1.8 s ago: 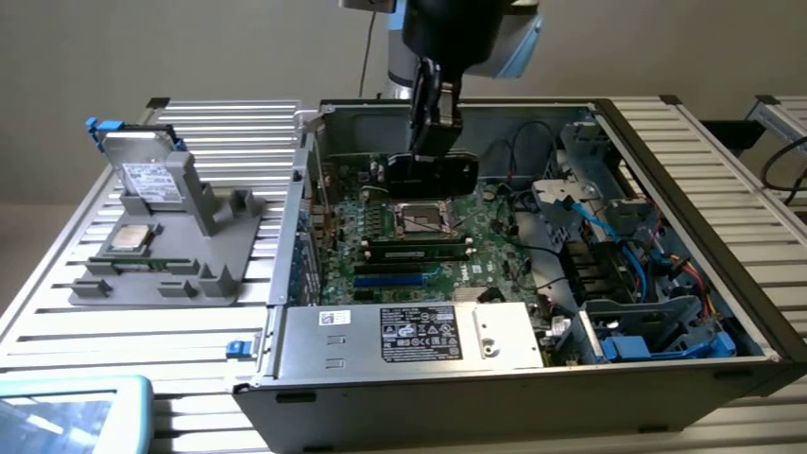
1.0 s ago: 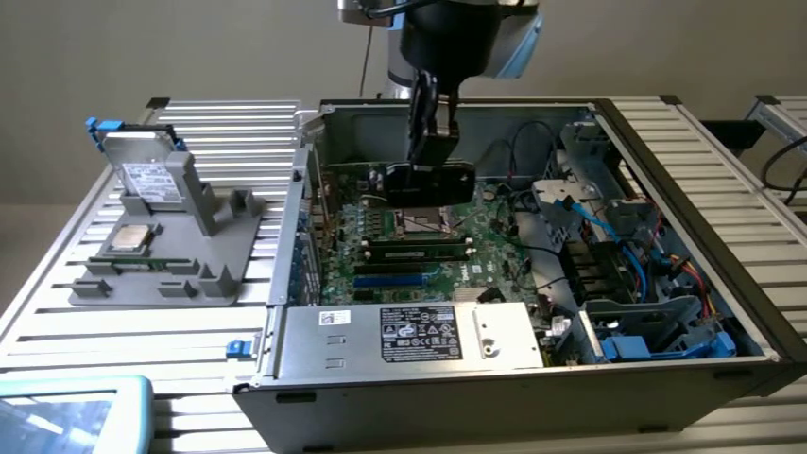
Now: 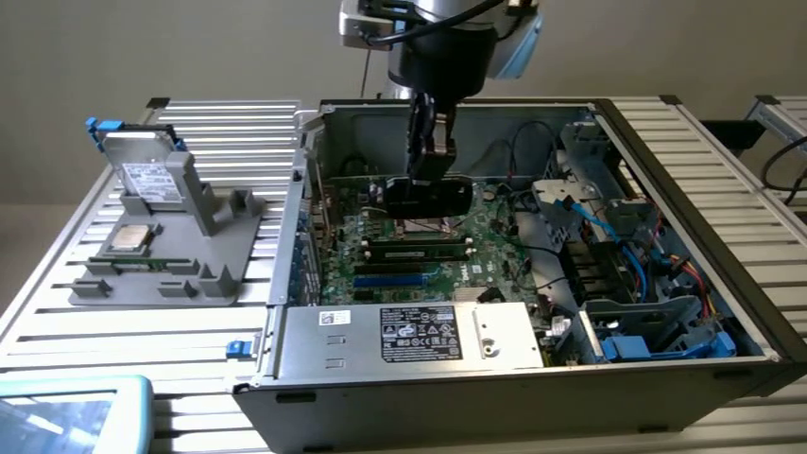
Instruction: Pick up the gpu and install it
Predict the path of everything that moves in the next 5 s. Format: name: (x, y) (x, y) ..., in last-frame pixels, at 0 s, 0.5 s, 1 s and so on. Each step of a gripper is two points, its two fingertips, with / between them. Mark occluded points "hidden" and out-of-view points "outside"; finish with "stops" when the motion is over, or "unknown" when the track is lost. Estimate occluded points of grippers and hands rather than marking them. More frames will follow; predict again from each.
graphics card with black cooler: (400, 198) (400, 206) (400, 214) (399, 222) (398, 230) (396, 237) (395, 243) (394, 248) stops
gripper: (413, 184)/(414, 194) (413, 193)/(414, 204) (413, 201)/(414, 211) (413, 208)/(414, 219) (412, 215)/(413, 226) (411, 222)/(412, 233) (410, 228)/(411, 239) (409, 234)/(410, 245) stops

